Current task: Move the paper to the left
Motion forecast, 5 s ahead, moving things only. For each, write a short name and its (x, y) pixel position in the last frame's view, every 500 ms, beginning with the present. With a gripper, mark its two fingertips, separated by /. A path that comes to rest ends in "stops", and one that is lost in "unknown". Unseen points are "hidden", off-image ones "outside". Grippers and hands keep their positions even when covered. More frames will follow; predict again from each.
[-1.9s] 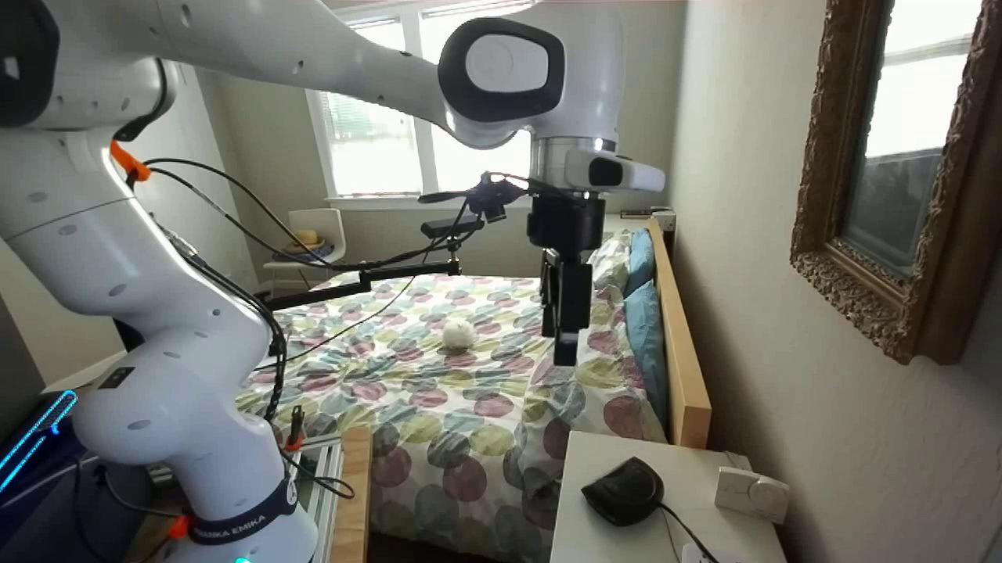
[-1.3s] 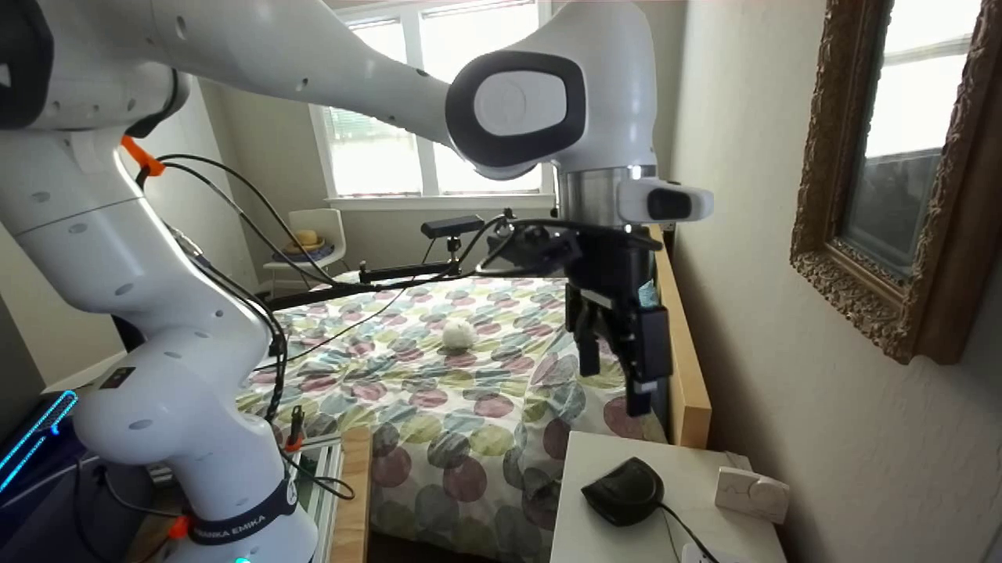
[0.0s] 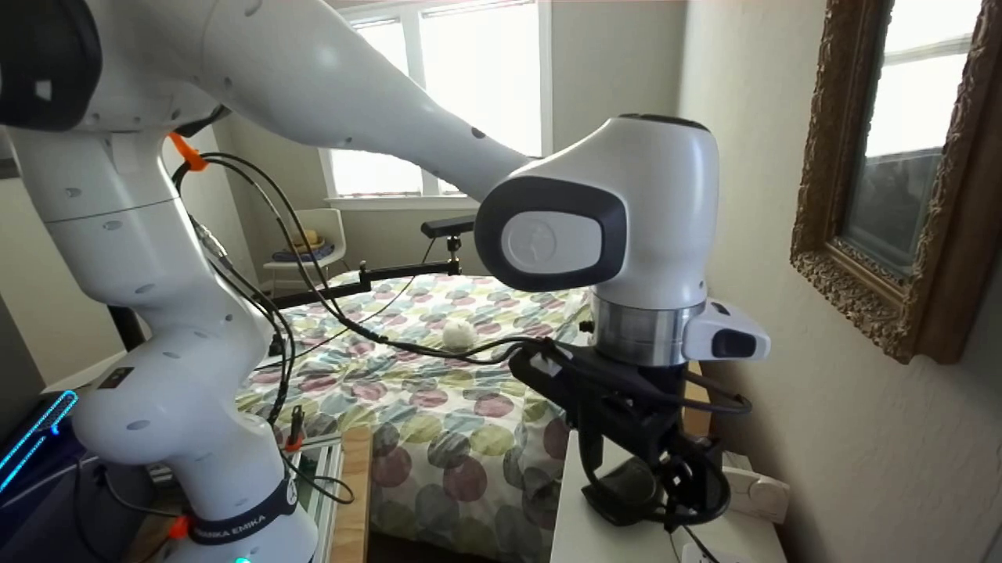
gripper: (671, 529)/(597, 474) outside/(588, 521) outside/(621, 561) outside outside outside outside outside outside stops

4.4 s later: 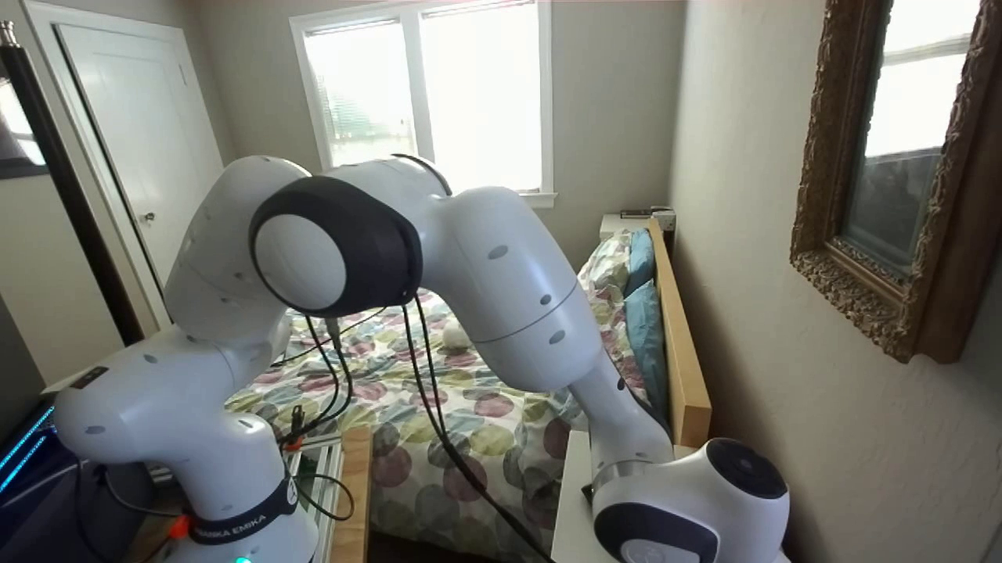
small white printed paper: hidden hidden hidden hidden hidden hidden (720, 546) (695, 502) (691, 502) (701, 511) (710, 521)
gripper: outside outside outside outside outside outside (707, 547)/(701, 545) (691, 503)/(686, 502) (685, 506)/(680, 506) (695, 510)/(691, 511) (709, 513)/(697, 518)

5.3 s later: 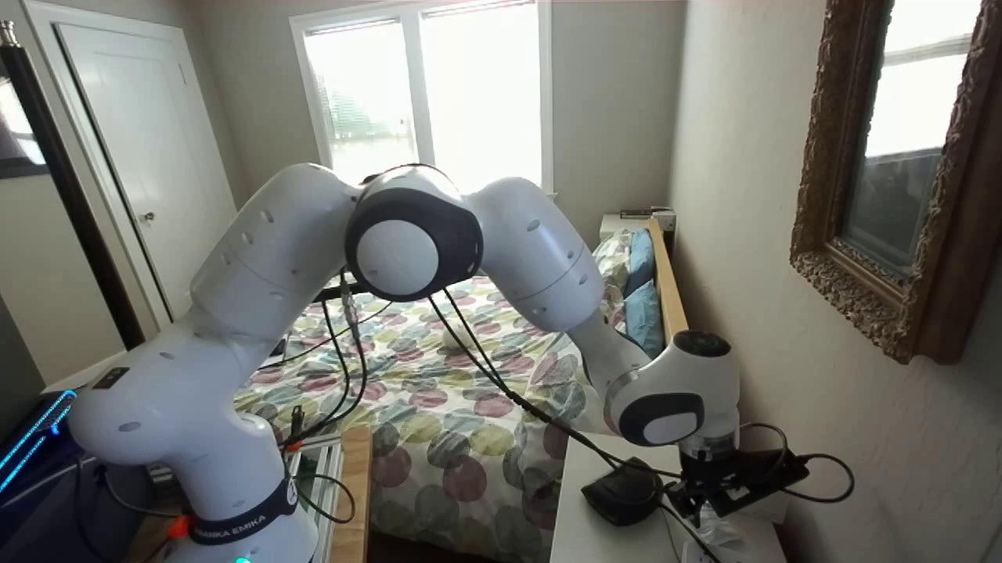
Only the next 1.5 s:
gripper: (721, 511)/(695, 523) (738, 495)/(687, 507) (714, 468)/(656, 458) (699, 453)/(644, 432)

